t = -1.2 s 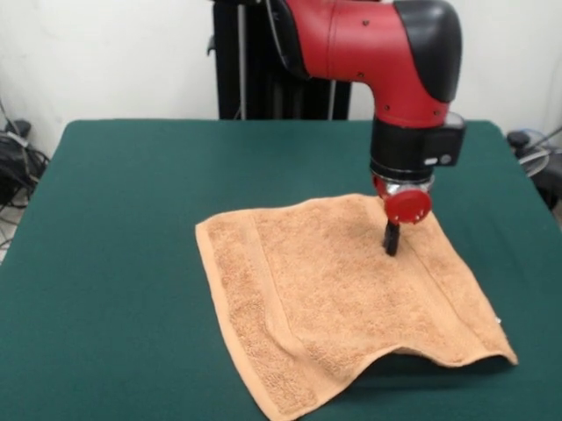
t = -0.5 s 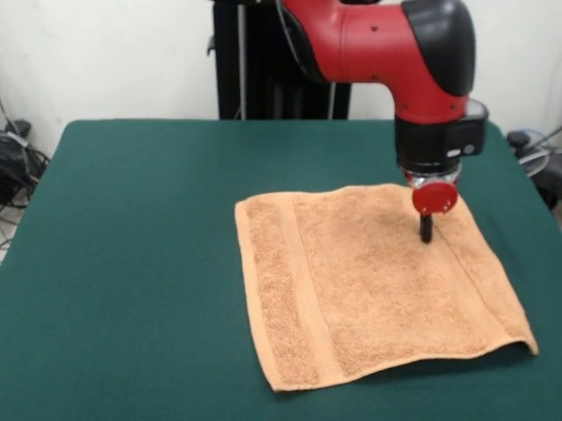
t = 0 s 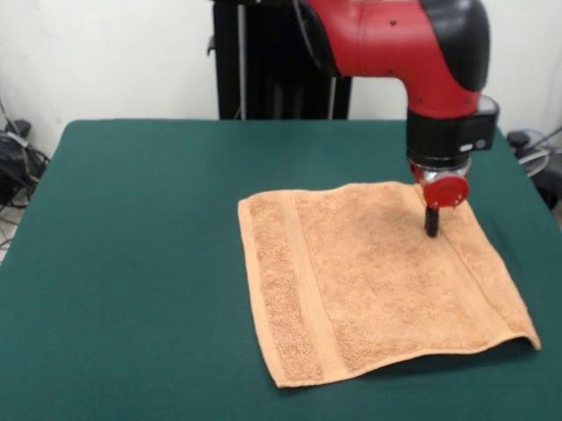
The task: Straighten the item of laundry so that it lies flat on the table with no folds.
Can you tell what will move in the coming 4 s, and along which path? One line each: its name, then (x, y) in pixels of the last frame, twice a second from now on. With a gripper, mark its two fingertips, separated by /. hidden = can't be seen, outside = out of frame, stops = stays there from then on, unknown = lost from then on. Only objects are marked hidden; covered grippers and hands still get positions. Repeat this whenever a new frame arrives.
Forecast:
gripper: (430, 231)/(430, 231) (393, 207)/(393, 207) (339, 213)/(339, 213) (315, 249)/(315, 249) (321, 252)/(321, 252) (336, 276)/(336, 276) (345, 300)/(345, 300) (346, 326)/(346, 326) (349, 332)/(349, 332)

